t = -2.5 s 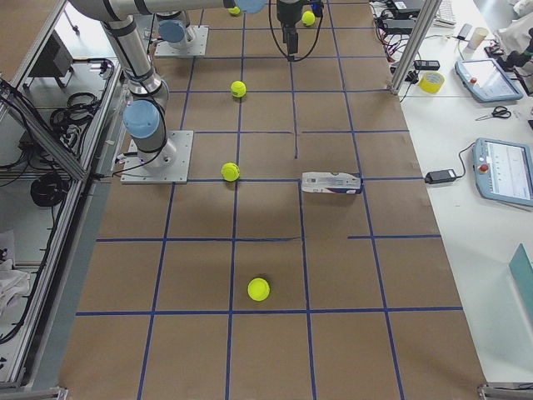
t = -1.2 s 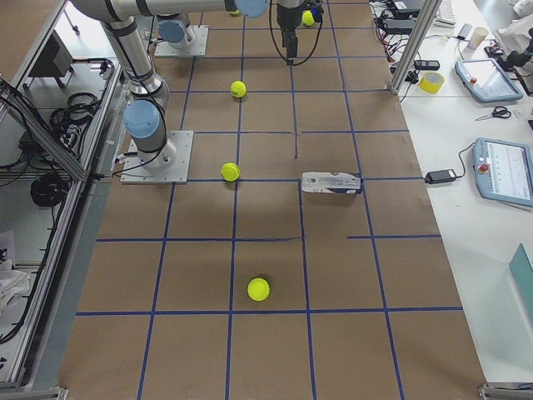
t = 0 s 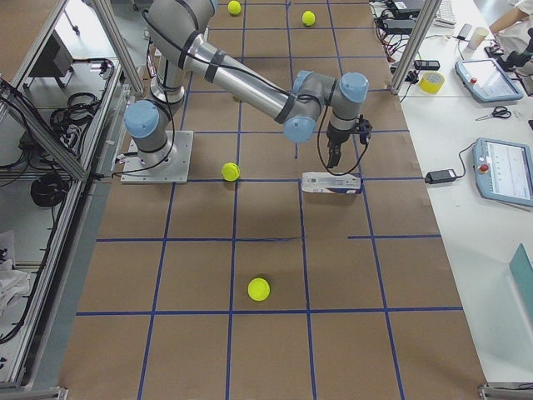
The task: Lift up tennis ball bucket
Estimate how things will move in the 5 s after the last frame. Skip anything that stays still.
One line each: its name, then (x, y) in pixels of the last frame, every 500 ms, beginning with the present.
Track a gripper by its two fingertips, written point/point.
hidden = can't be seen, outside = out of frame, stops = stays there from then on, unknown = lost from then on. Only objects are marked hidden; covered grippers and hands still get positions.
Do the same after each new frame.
white tennis ball can: (331, 183) (331, 183) (331, 183) (331, 183) (331, 183) (331, 182) (332, 181) (333, 180) (332, 158) (330, 131) (327, 105)
robot's right gripper: (329, 146)/(329, 165) (333, 169)/(332, 188) (332, 175)/(332, 194) (331, 177)/(331, 196) (330, 177)/(329, 196) (329, 177)/(329, 196) (329, 179)/(329, 195) (328, 177)/(333, 193) (329, 155)/(341, 168) (326, 125)/(341, 133) (320, 100)/(337, 103)

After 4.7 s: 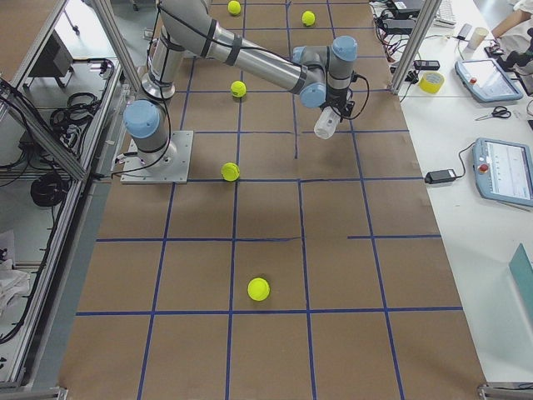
white tennis ball can: (329, 119) (325, 94) (318, 82) (312, 78) (306, 75) (304, 74) stops
robot's left gripper: outside outside outside outside outside outside outside outside outside outside (295, 13)/(295, 14)
robot's right gripper: (324, 115)/(340, 120) (317, 92)/(334, 93) (309, 82)/(325, 79) (302, 76)/(318, 73) (297, 75)/(313, 73) (295, 73)/(311, 71) (294, 70)/(312, 69) (297, 62)/(316, 61) (298, 46)/(318, 50) (288, 38)/(306, 49) (289, 45)/(302, 60)

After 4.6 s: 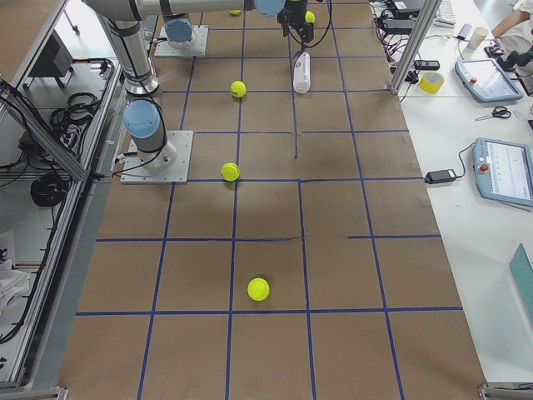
white tennis ball can: (301, 72) (301, 72) (301, 72) (301, 72) (301, 72) (302, 72) (302, 73) (304, 72) (308, 66) (311, 60) (314, 53)
robot's left gripper: outside (297, 17)/(297, 17) (303, 33)/(304, 32) (304, 47)/(305, 45) (303, 54)/(305, 52) (302, 58)/(304, 55) (301, 59)/(303, 57) (300, 62)/(302, 60) (306, 56)/(307, 56) (314, 44)/(314, 44) (320, 31)/(320, 31)
robot's right gripper: (287, 38)/(304, 50) (289, 45)/(300, 60) (287, 42)/(291, 59) (284, 43)/(284, 59) (284, 43)/(283, 60) stops

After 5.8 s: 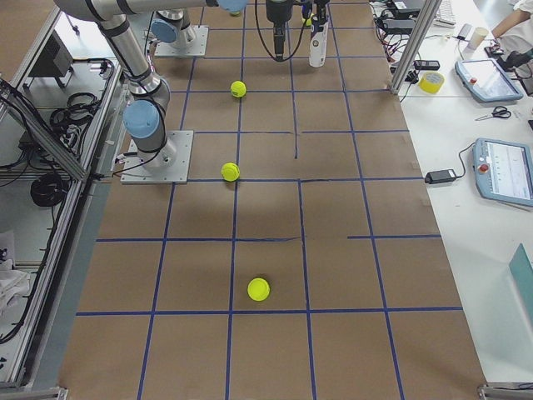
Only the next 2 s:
robot's left gripper: (319, 36)/(319, 36) (317, 32)/(318, 40) (315, 19)/(317, 29) outside/(310, 0) outside

